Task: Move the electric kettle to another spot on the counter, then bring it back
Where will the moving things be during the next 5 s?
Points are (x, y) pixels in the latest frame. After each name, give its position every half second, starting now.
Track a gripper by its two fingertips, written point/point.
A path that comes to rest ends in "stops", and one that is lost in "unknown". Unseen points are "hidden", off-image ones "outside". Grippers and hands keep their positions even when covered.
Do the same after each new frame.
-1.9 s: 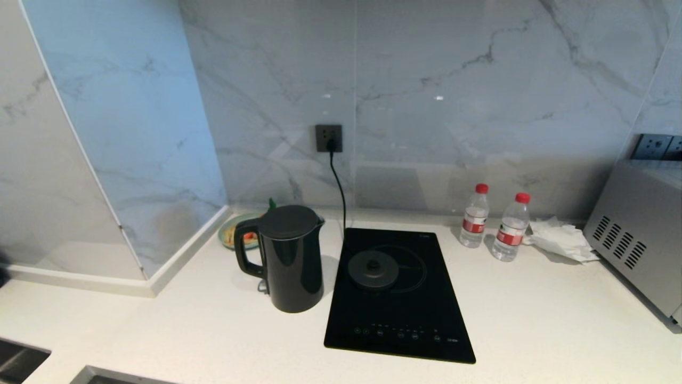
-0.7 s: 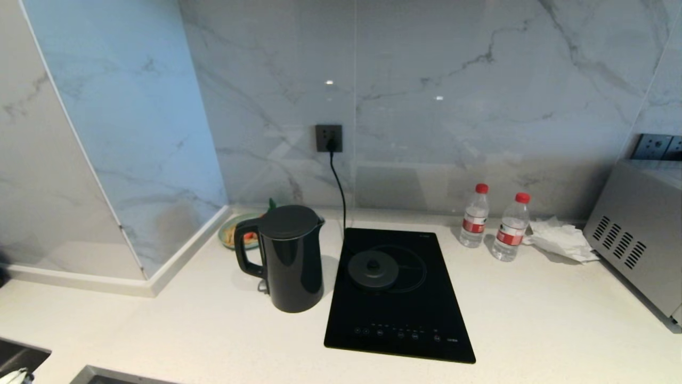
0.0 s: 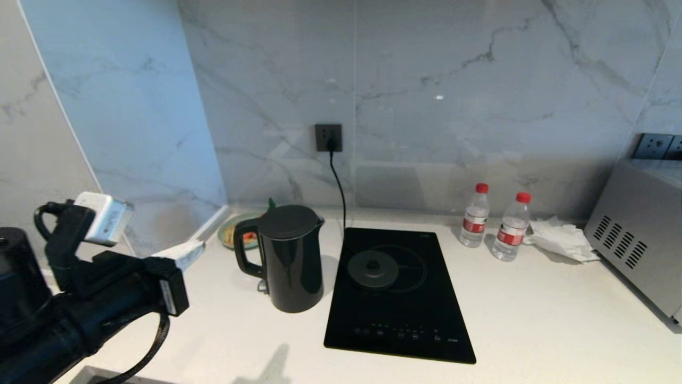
robot's left gripper: (200, 242)/(202, 242) (239, 245)/(241, 245) (235, 256)/(237, 256) (231, 261)/(253, 263) (221, 255)/(258, 257) (213, 253)/(255, 254) (216, 240)/(260, 242) (216, 240)/(258, 242) (209, 235)/(252, 237) (218, 229)/(260, 232) (225, 226)/(267, 229)

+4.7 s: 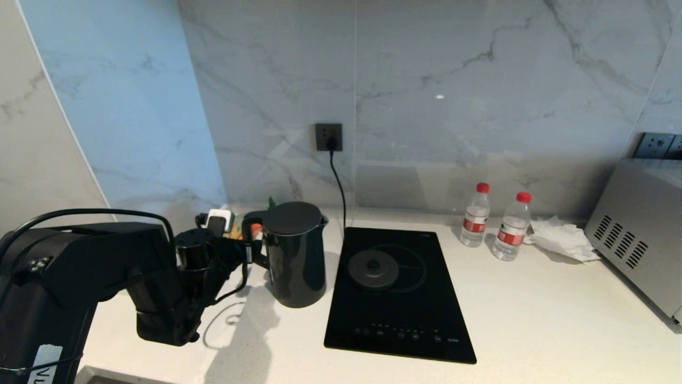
black electric kettle: (291, 253) (292, 252) (292, 252) (292, 252) (292, 252) (292, 252) (295, 251) (299, 251) (298, 250) (291, 250) (274, 250)
robot's left gripper: (223, 227)/(265, 230) (222, 228)/(264, 231) (220, 231)/(263, 235) (215, 230)/(256, 233) (216, 225)/(257, 228) (225, 220)/(265, 224) (230, 217)/(270, 220) (237, 218)/(276, 222) (244, 219)/(268, 221) (247, 222)/(254, 223) (226, 226)/(234, 226)

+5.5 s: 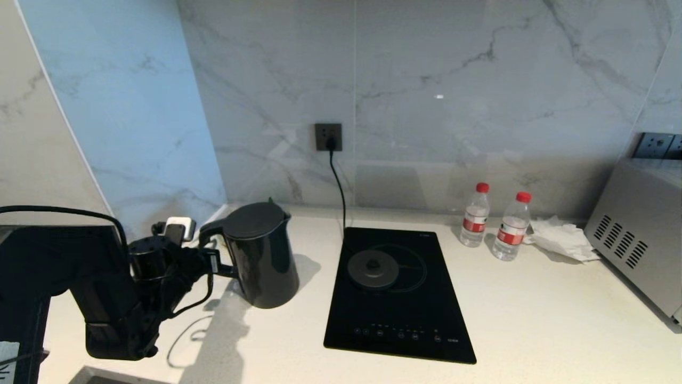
robot's left gripper: (206, 241)/(214, 241) (191, 255)/(200, 254) (204, 231)/(213, 231) (203, 245)/(212, 244) (201, 249)/(212, 248) (191, 251)/(224, 248) (189, 245)/(229, 241) (190, 248)/(231, 245) (189, 247)/(232, 244) (190, 243)/(232, 240) (194, 242)/(228, 239)

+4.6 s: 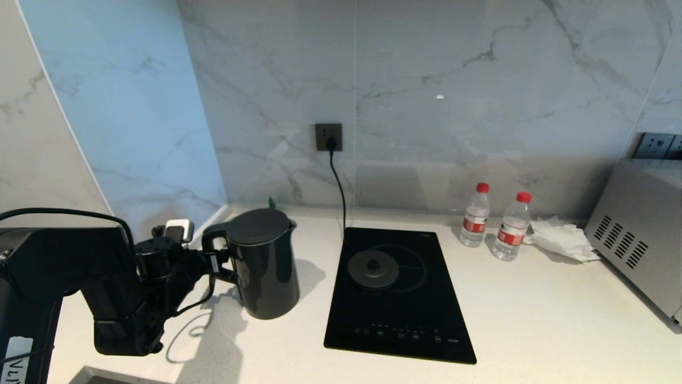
black electric kettle: (259, 261) (257, 261) (255, 261) (262, 263) (271, 265) (280, 266) (291, 260) (303, 257) (316, 254) (332, 250) (349, 244)
robot's left gripper: (190, 243)/(232, 240) (197, 241)/(225, 239) (206, 243)/(215, 242) (205, 238)/(215, 237) (213, 231)/(224, 230) (236, 231)/(247, 231) (243, 224)/(254, 223) (252, 224)/(263, 223) (265, 219)/(276, 218) (283, 213)/(294, 212) (304, 210)/(315, 209)

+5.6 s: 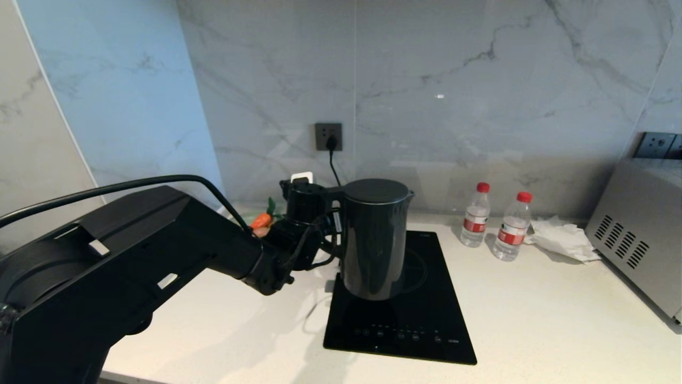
black electric kettle: (370, 237) (377, 235) (388, 236) (389, 233) (392, 230) (388, 229) (383, 228) (377, 226) (372, 224) (369, 226) (366, 228)
robot's left gripper: (318, 205)/(328, 203) (324, 201)/(335, 199) (336, 199)/(347, 197) (340, 199)/(351, 197) (344, 196)/(355, 194) (341, 198)/(352, 195) (342, 191)/(353, 189) (335, 195)/(345, 192) (329, 193)/(339, 191) (328, 196)/(338, 193) (322, 202)/(332, 200)

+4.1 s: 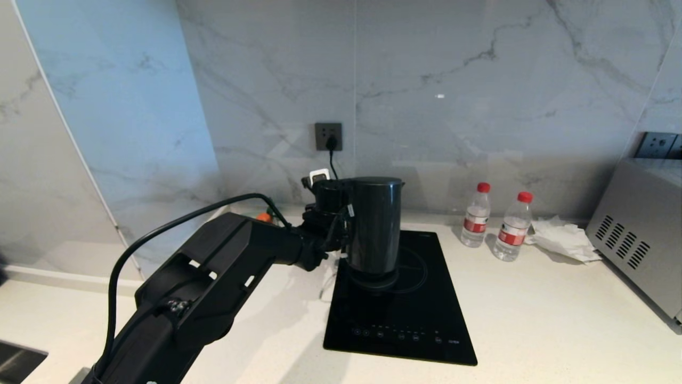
robot's left gripper: (328, 193)/(338, 191) (327, 196)/(337, 194) (321, 202)/(332, 200) (320, 206)/(330, 203) (328, 214)/(339, 212) (325, 219)/(336, 217) (327, 219)/(336, 218) (322, 212)/(348, 210) (310, 225)/(346, 224) (299, 231)/(339, 229) (285, 238)/(327, 236)

